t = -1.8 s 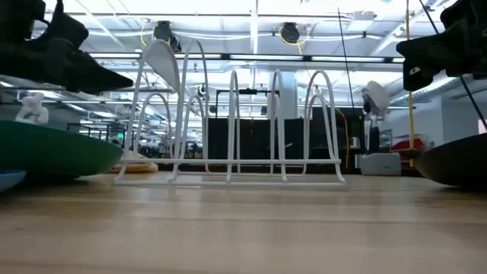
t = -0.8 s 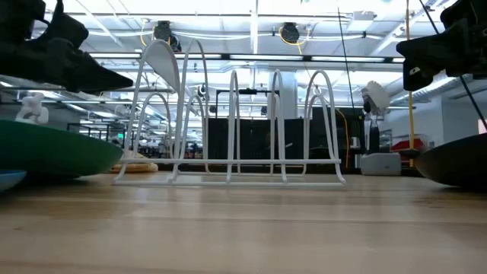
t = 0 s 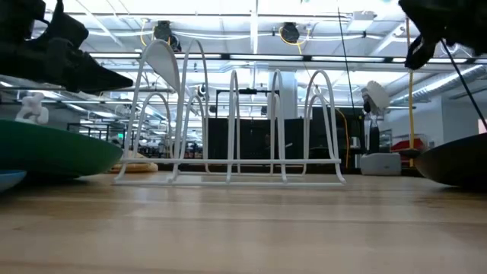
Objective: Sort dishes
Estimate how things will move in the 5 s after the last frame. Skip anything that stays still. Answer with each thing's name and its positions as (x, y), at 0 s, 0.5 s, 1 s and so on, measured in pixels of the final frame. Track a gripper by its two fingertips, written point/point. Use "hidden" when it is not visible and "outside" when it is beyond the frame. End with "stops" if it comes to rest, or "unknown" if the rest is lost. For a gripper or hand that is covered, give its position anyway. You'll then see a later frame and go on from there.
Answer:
green plate: (40, 149) (40, 149) (40, 149) (40, 149) (40, 149) (40, 149) (40, 149) (40, 149) (40, 146) (37, 105) (50, 27)
white wire dish rack: (230, 126) (230, 126) (230, 126) (230, 126) (230, 126) (230, 126) (230, 126) (230, 126) (236, 125) (240, 125) (240, 125)
robot's left gripper: (128, 94)/(127, 93) (128, 94)/(127, 93) (129, 86)/(129, 86) (129, 70)/(128, 68) (121, 53)/(118, 51) (121, 62)/(118, 59) (124, 65)/(122, 63) (125, 65)/(123, 63) (125, 65)/(123, 63) (115, 6)/(112, 3) outside
robot's right gripper: outside outside outside outside outside outside/(9, 75) (15, 120)/(30, 111) (31, 161)/(40, 148) (34, 152)/(34, 151) (5, 108)/(5, 107) outside

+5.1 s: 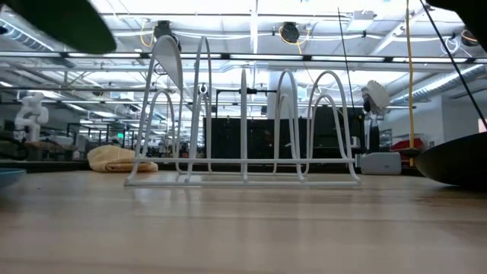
green plate: (53, 11) hidden hidden hidden hidden hidden hidden hidden (194, 5) (193, 24) (192, 43)
robot's left gripper: outside outside outside outside outside outside outside (118, 12)/outside (126, 29)/(122, 21) stops

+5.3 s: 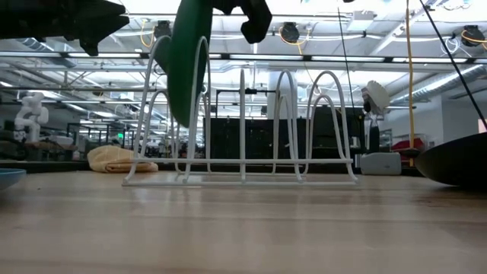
green plate: (189, 50) (180, 72) (186, 75) (185, 84) (183, 94) (182, 103) stops
robot's left gripper: (127, 30)/(123, 21) (126, 30)/(123, 21) (126, 30)/(123, 21) (126, 28)/(122, 19) (126, 25)/(121, 15) (126, 25)/(121, 16) (126, 26)/(121, 17) (127, 31)/(123, 22) (131, 37)/(125, 26) (139, 57)/(134, 47) (139, 58)/(135, 48)
robot's right gripper: outside outside outside/(200, 10) (174, 13)/(192, 31) (167, 12)/(186, 25) (170, 18)/(193, 30) outside outside outside outside outside

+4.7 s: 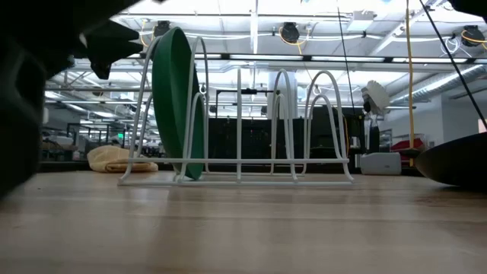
blue plate: hidden hidden hidden (23, 174) hidden hidden hidden hidden hidden hidden (231, 3)
robot's left gripper: (139, 58)/(135, 48) (139, 57)/(136, 48) (140, 55)/(136, 45) (140, 55)/(136, 45) (132, 4)/outside outside outside outside outside outside outside

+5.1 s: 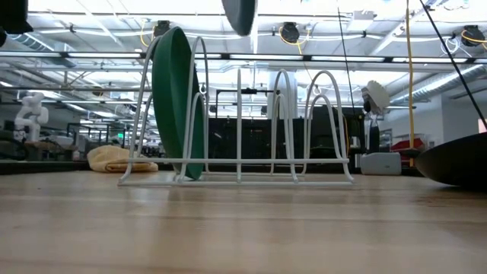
blue plate: (238, 5) (235, 17) (223, 38) (217, 77) (218, 99) stops
black plate: (470, 160) (470, 160) (470, 160) (470, 160) (470, 160) (470, 160) (470, 160) (470, 160) (470, 160) (470, 160) (465, 151)
robot's right gripper: outside outside outside (214, 0)/(214, 1) (213, 14)/(220, 27) outside outside outside (453, 67)/(451, 71) outside outside

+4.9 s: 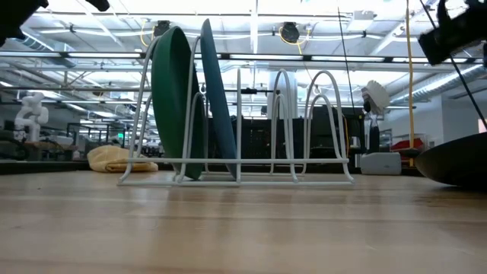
green plate: (178, 104) (178, 104) (178, 104) (178, 104) (178, 104) (178, 104) (171, 104) (168, 104) (166, 104) (159, 104) (159, 104)
blue plate: (218, 99) (218, 99) (218, 99) (218, 99) (218, 99) (218, 99) (212, 100) (209, 100) (207, 100) (199, 100) (199, 100)
black plate: (470, 160) (445, 114) (420, 68) (369, 44) (303, 33) (251, 39) (251, 94) (250, 117) (247, 117) (234, 95) (242, 125)
white wire dish rack: (236, 125) (236, 125) (236, 125) (236, 125) (236, 125) (236, 125) (226, 125) (221, 126) (218, 126) (208, 126) (208, 126)
robot's right gripper: outside outside (450, 80)/(450, 80) outside outside (232, 2)/(232, 2) (231, 60)/(231, 60) (227, 69)/(232, 73) (218, 54)/(231, 64) (209, 26)/(221, 35) (225, 50)/(237, 56)

